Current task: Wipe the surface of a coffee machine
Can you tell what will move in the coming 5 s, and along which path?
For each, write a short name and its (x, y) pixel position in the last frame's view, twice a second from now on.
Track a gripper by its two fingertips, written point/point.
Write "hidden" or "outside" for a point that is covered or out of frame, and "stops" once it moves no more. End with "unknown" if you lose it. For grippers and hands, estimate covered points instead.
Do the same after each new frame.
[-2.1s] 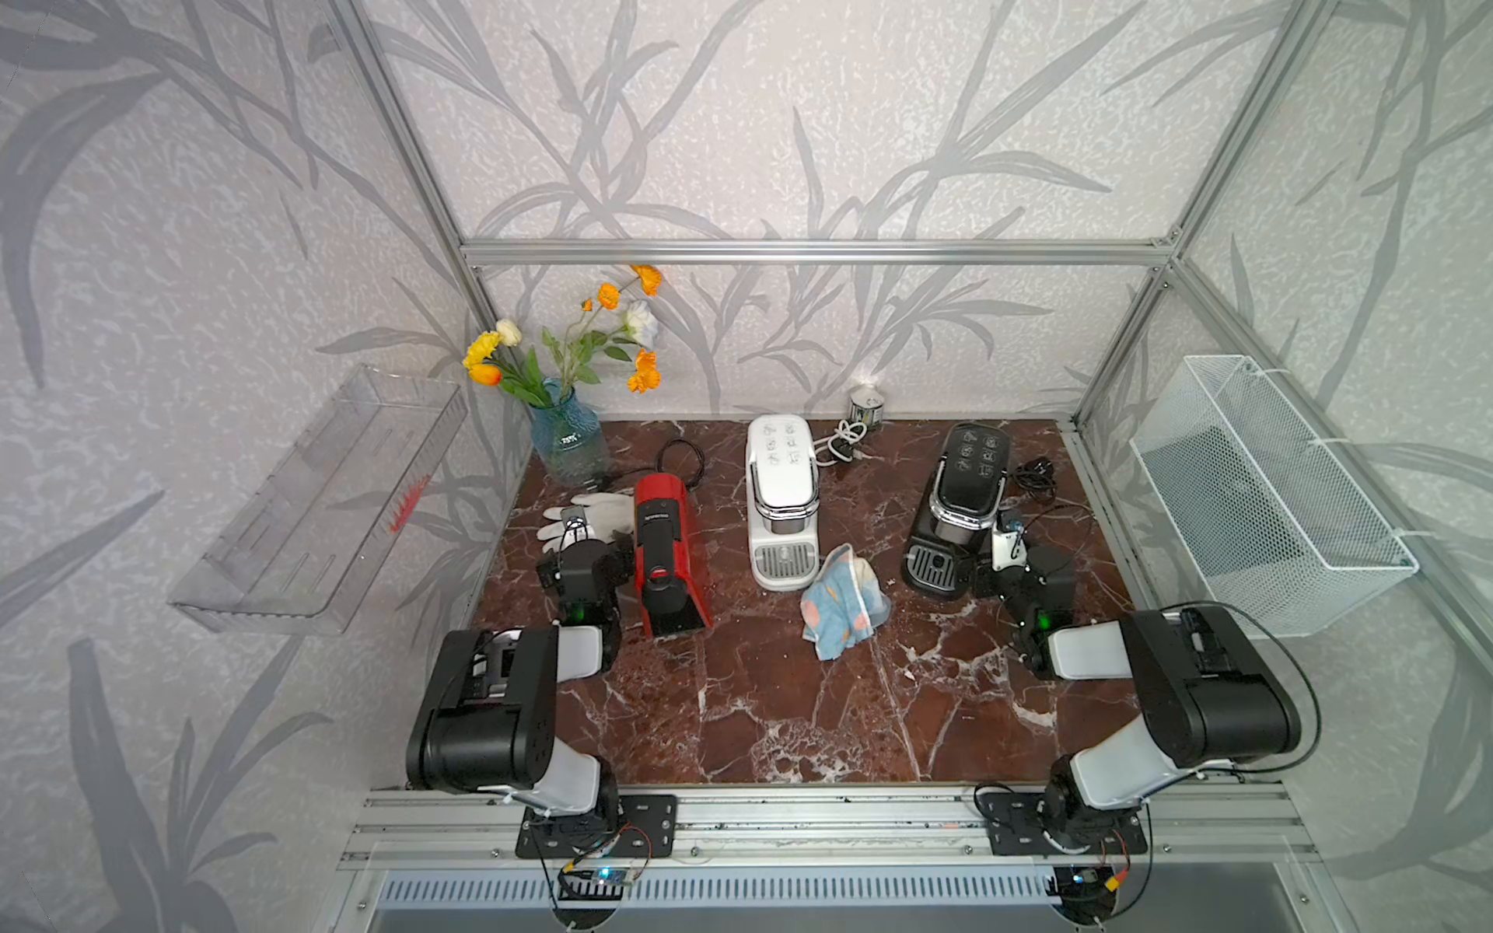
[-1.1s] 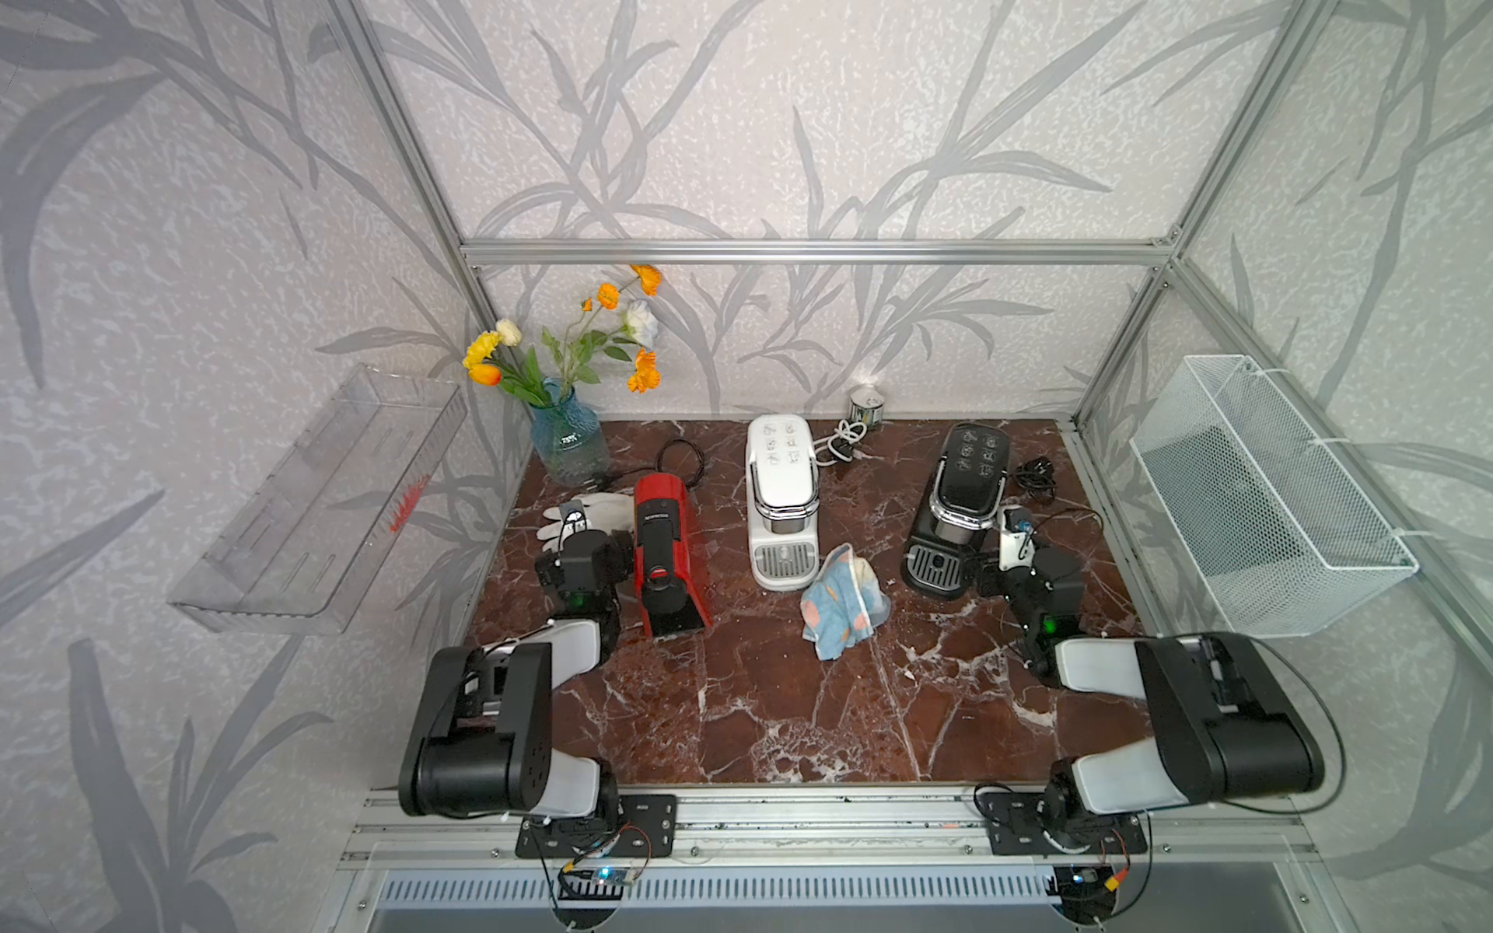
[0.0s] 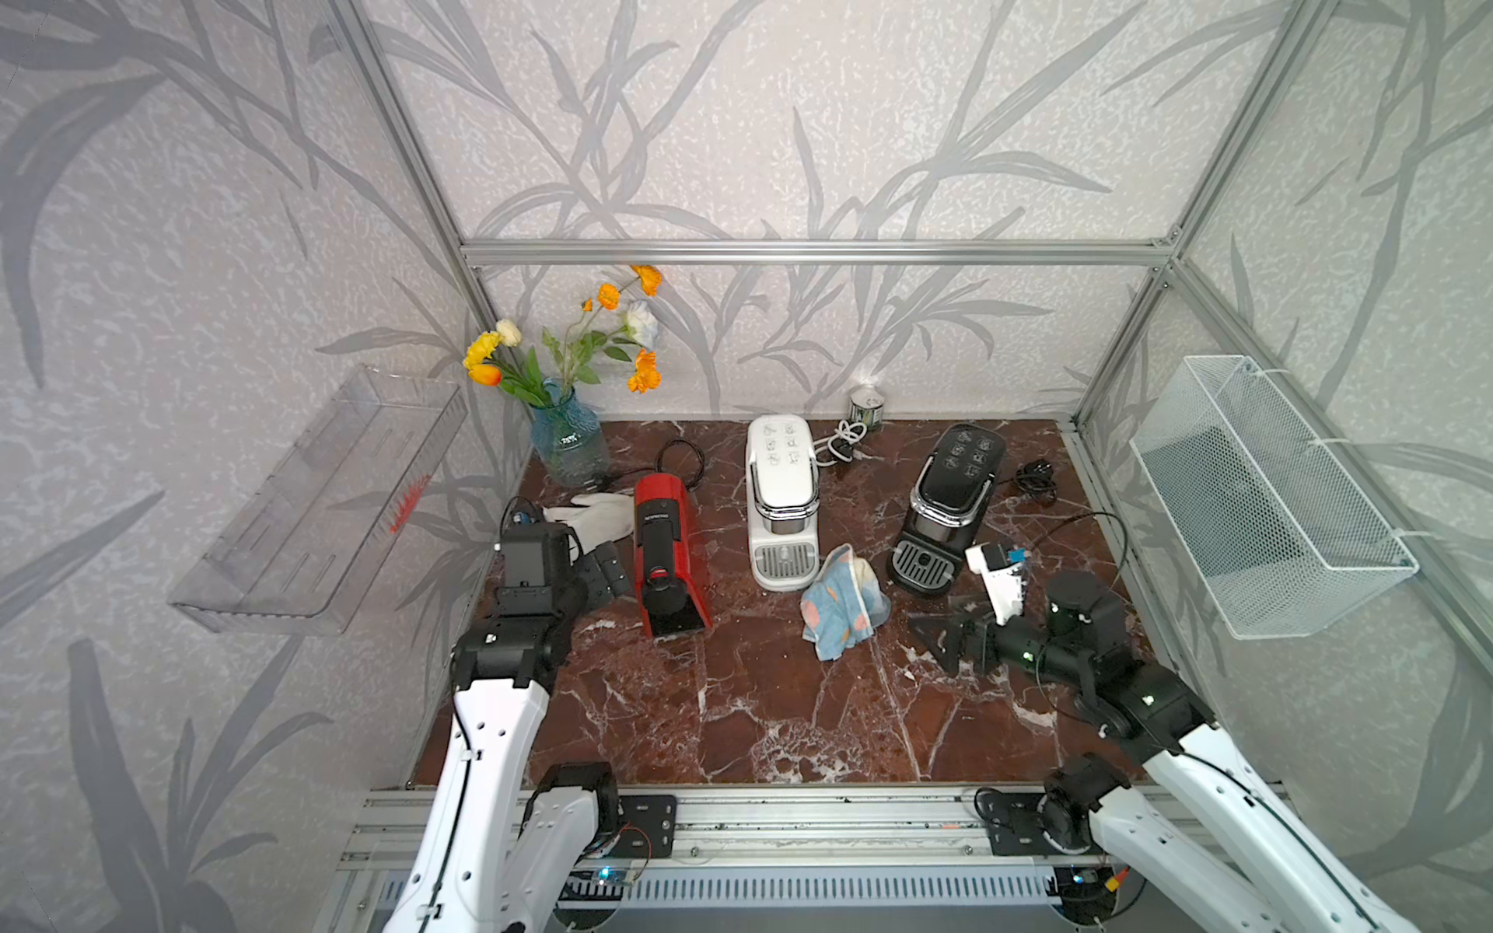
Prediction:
blue and pink cloth: (842, 602) (841, 602) (848, 591) (892, 535) (928, 487) (941, 468) (963, 430) (990, 453) (977, 499) (940, 487) (910, 457)
robot's left gripper: (552, 579)/(614, 552) (565, 597)/(627, 573) (582, 592)/(641, 570) (583, 591)/(642, 569) (582, 591)/(641, 569) (578, 592)/(637, 569) (576, 594)/(635, 570) (573, 595)/(633, 570) stops
robot's right gripper: (911, 619)/(947, 601) (842, 633)/(890, 609) (816, 612)/(856, 596) (844, 601)/(850, 598) (946, 504)/(953, 502) (949, 475)/(956, 475) (973, 431)/(980, 431) (1000, 465)/(1006, 465) (971, 506)/(977, 506) (945, 496)/(951, 496) (902, 466)/(908, 465)

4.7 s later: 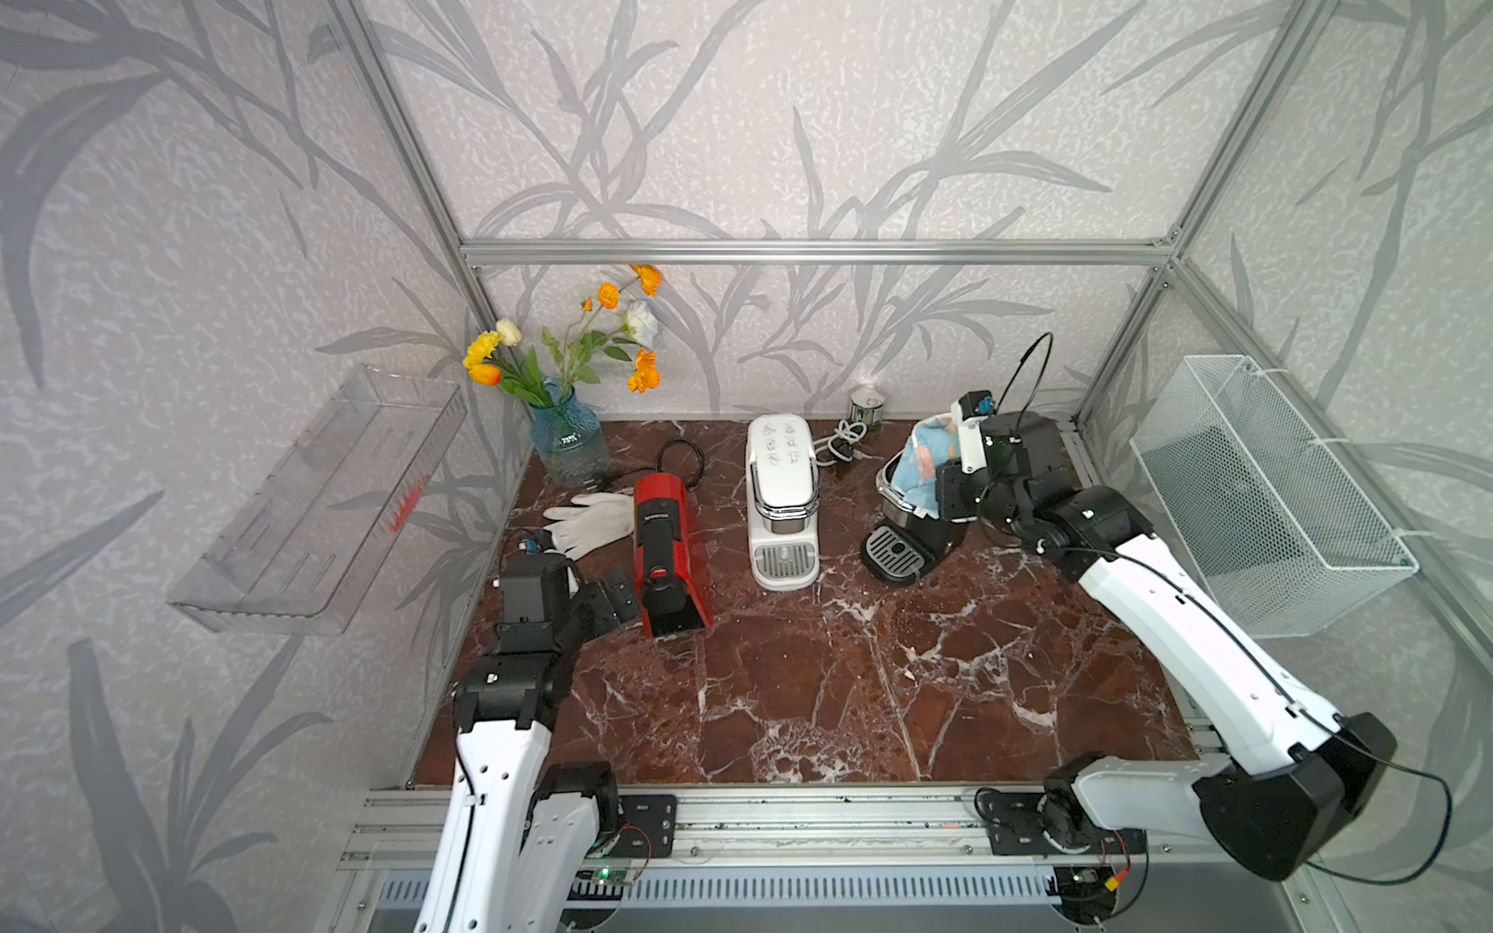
blue and pink cloth: (931, 464) (896, 453) (961, 415) (974, 437) (988, 459) (998, 478) (993, 498) (986, 522) (983, 488) (972, 501) (961, 527)
robot's right gripper: (937, 473)/(943, 472) (897, 457)/(903, 456) (963, 424)/(968, 425) (979, 411)/(982, 414) (986, 422)/(988, 424) (973, 469)/(975, 472) (974, 503)/(977, 506) (993, 505)/(997, 507) (979, 491)/(983, 493) (958, 493)/(962, 494) (947, 536)/(952, 538)

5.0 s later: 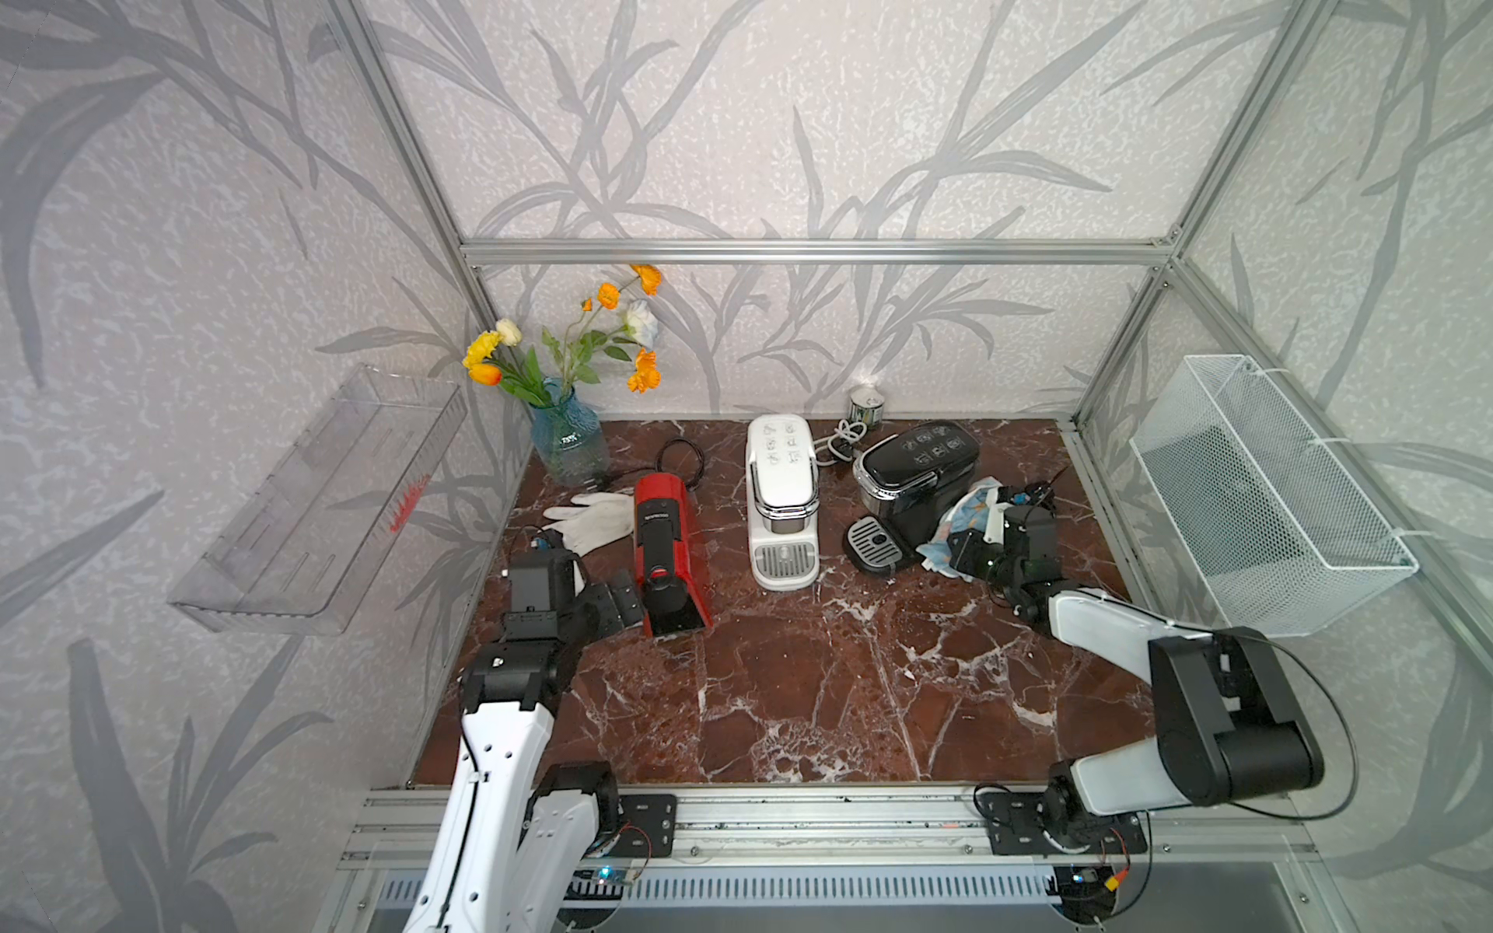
blue and pink cloth: (961, 527) (945, 541) (877, 555) (858, 546) (863, 518) (910, 515) (933, 535) (945, 537) (887, 555) (873, 556) (922, 555)
robot's right gripper: (947, 536)/(952, 538) (931, 543)/(935, 545) (869, 556)/(873, 557) (849, 543)/(852, 544) (861, 514)/(864, 515) (912, 507)/(915, 508) (932, 526)/(934, 527) (961, 525)/(964, 527) (879, 567)/(883, 567) (862, 555)/(866, 556) (940, 560)/(944, 563)

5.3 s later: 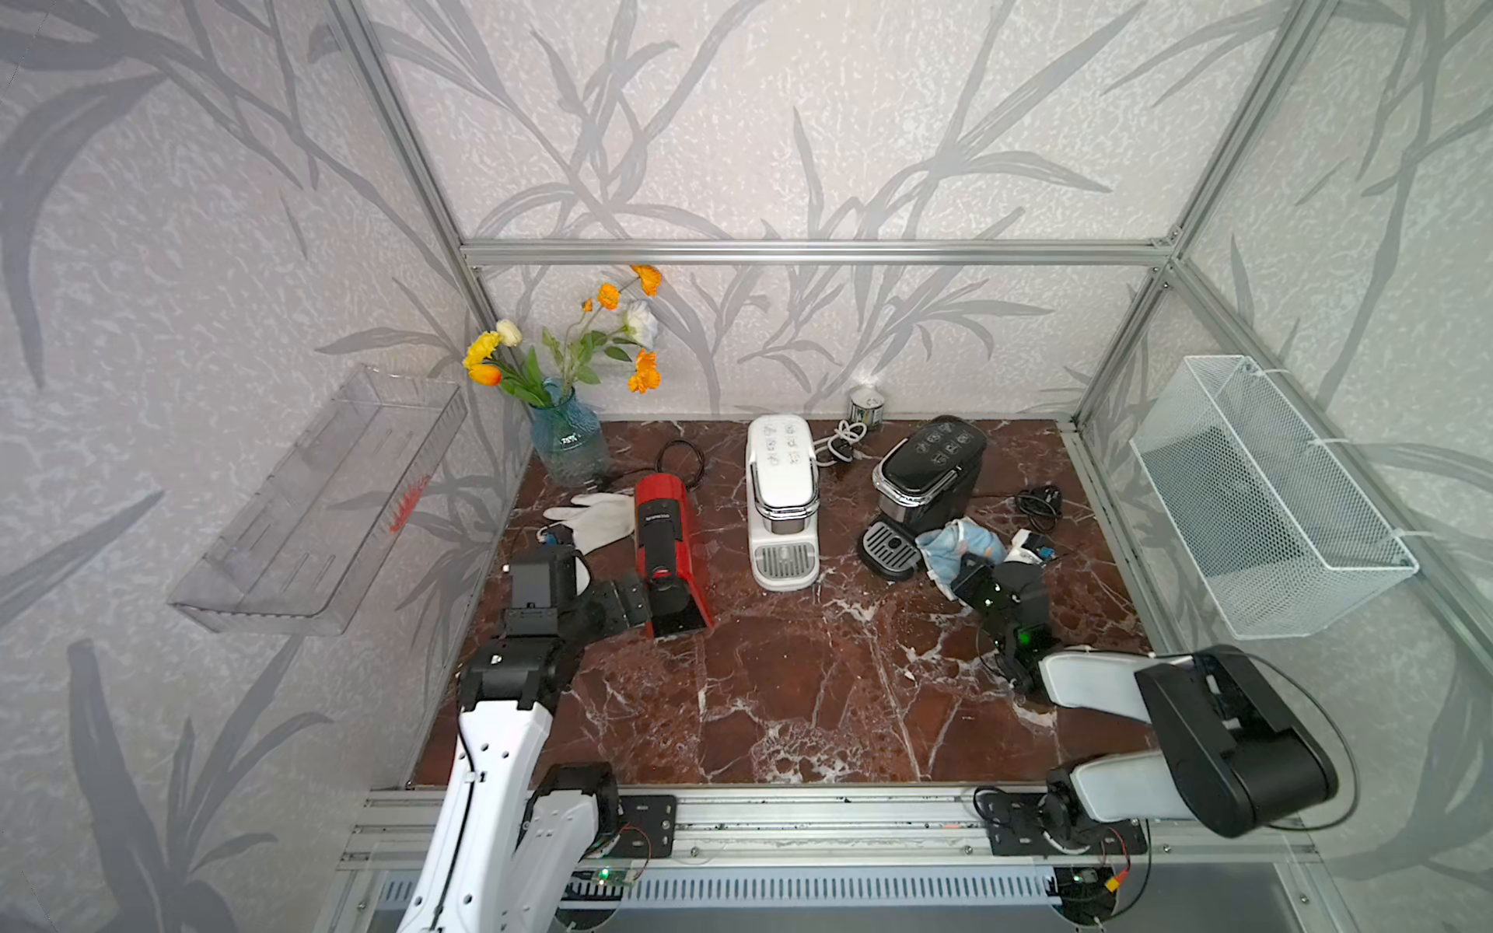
blue and pink cloth: (959, 555) (977, 552) (967, 561) (963, 567) (969, 565) (970, 564) (972, 563) (974, 559) (976, 557) (984, 553) (1000, 528)
robot's left gripper: (588, 604)/(646, 584) (629, 600)/(687, 592) (736, 586)/(786, 599) (856, 565)/(907, 585) (863, 552)/(908, 570) (857, 574)/(898, 595) (868, 525)/(912, 550) (871, 424)/(921, 434) (864, 458)/(914, 455) (877, 469)/(924, 465) (920, 500)/(970, 501)
robot's right gripper: (966, 554)/(969, 557) (975, 556)/(979, 558) (970, 562)/(975, 563) (965, 569)/(969, 570) (974, 565)/(977, 567) (973, 564)/(977, 566) (977, 560)/(980, 562) (976, 561)/(980, 563) (979, 559)/(982, 561) (982, 559)/(985, 560) (1009, 517)/(1012, 520)

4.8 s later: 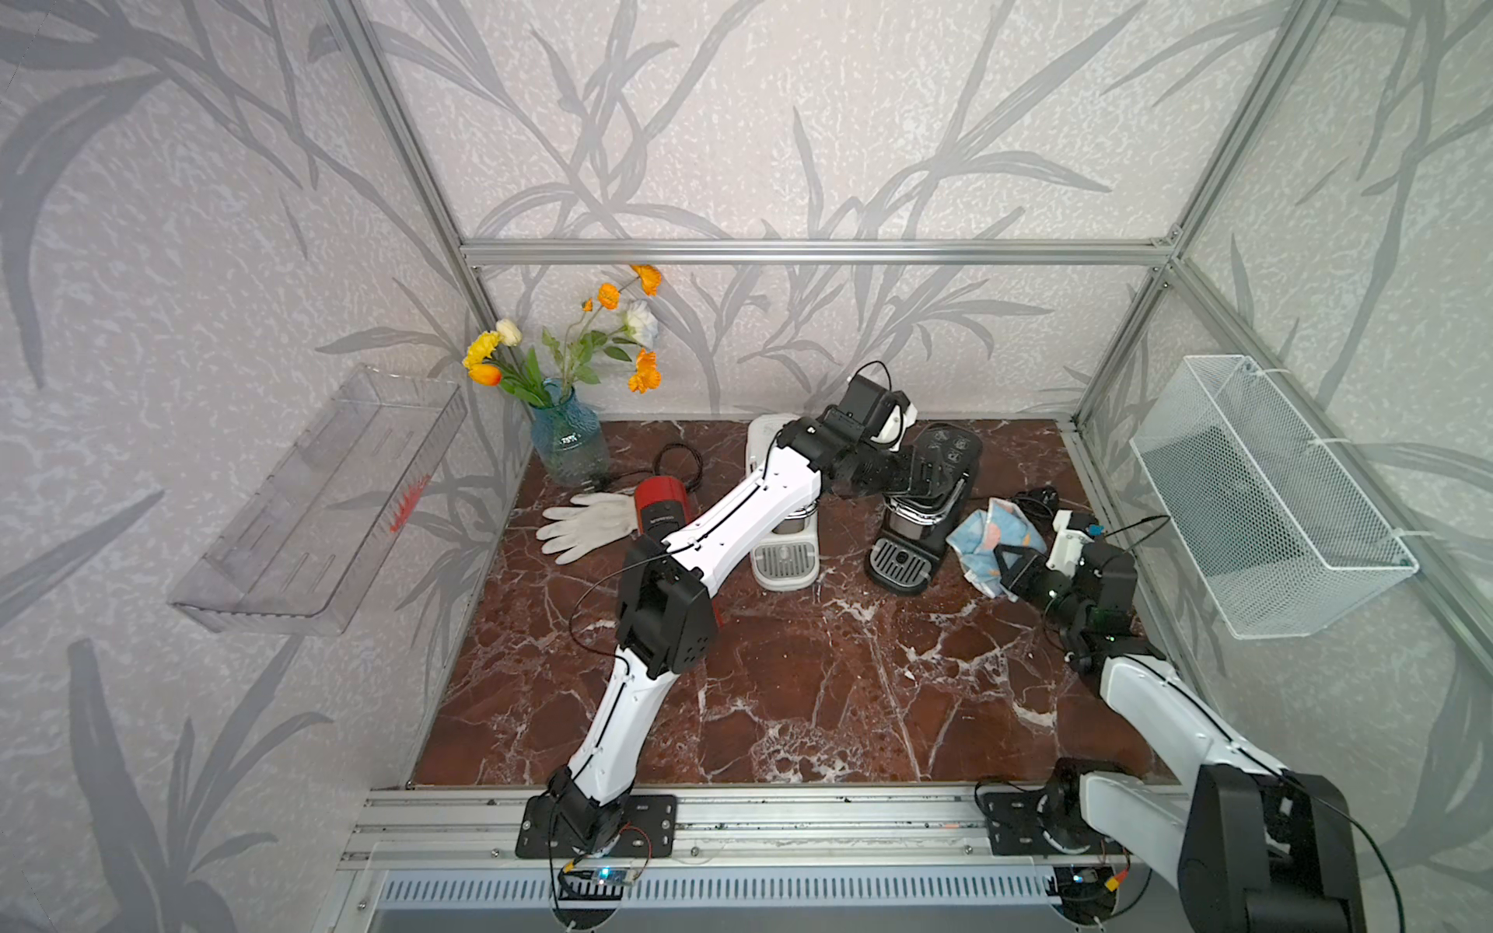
blue and pink cloth: (994, 546) (1010, 501) (1001, 508) (973, 551) (949, 580) (926, 574) (914, 567) (928, 569) (947, 572) (964, 571) (1003, 562)
black coffee machine: (924, 506) (934, 516) (938, 520) (938, 520) (938, 520) (940, 520) (940, 520) (949, 520) (958, 522) stops
robot's left gripper: (903, 483)/(951, 482) (927, 502)/(978, 502) (928, 501)/(978, 501) (926, 505)/(975, 506) (925, 512)/(974, 513) (924, 518)/(972, 520) (924, 520)/(972, 520) (923, 517)/(972, 518) (920, 520)/(969, 522) (916, 524)/(965, 526) (906, 526)/(955, 528)
robot's right gripper: (996, 548)/(1000, 550) (1018, 471)/(1021, 473) (986, 509)/(989, 512) (970, 541)/(974, 543) (948, 572)/(951, 574) (925, 571)/(927, 573) (910, 556)/(911, 558) (930, 551)/(931, 553) (950, 555)/(952, 556) (966, 553)/(968, 555) (992, 545)/(994, 547)

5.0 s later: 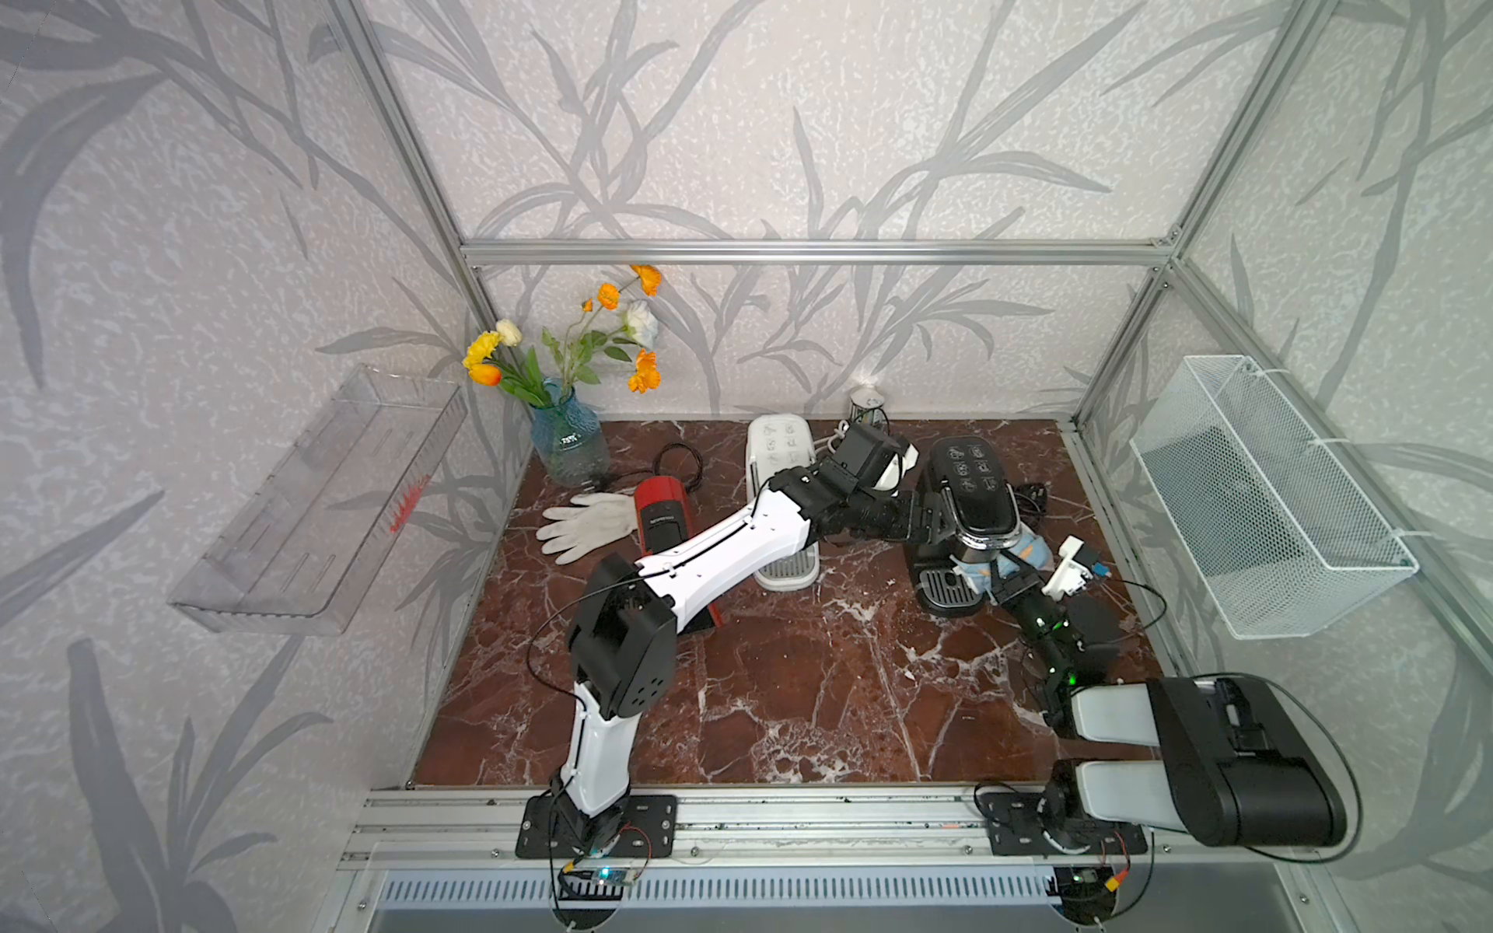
blue and pink cloth: (1003, 562) (1038, 541) (1005, 562) (952, 578) (952, 585) (953, 584) (954, 583) (980, 590) (1037, 551) (1026, 520) (1003, 490)
robot's left gripper: (906, 526)/(955, 528) (903, 528)/(952, 530) (904, 527)/(953, 529) (905, 527)/(954, 528) (906, 530)/(955, 530) (899, 544)/(946, 544) (881, 539)/(930, 543) (853, 516)/(907, 527) (838, 507)/(890, 515) (873, 509)/(924, 525) (924, 501)/(970, 511)
robot's right gripper: (992, 545)/(994, 547) (1023, 539)/(1025, 541) (998, 550)/(1001, 552) (955, 567)/(957, 570) (948, 583)/(951, 586) (970, 573)/(973, 575) (953, 576)/(957, 578) (979, 588)/(983, 590) (1030, 554)/(1035, 556) (1050, 510)/(1054, 511) (1002, 496)/(1004, 495)

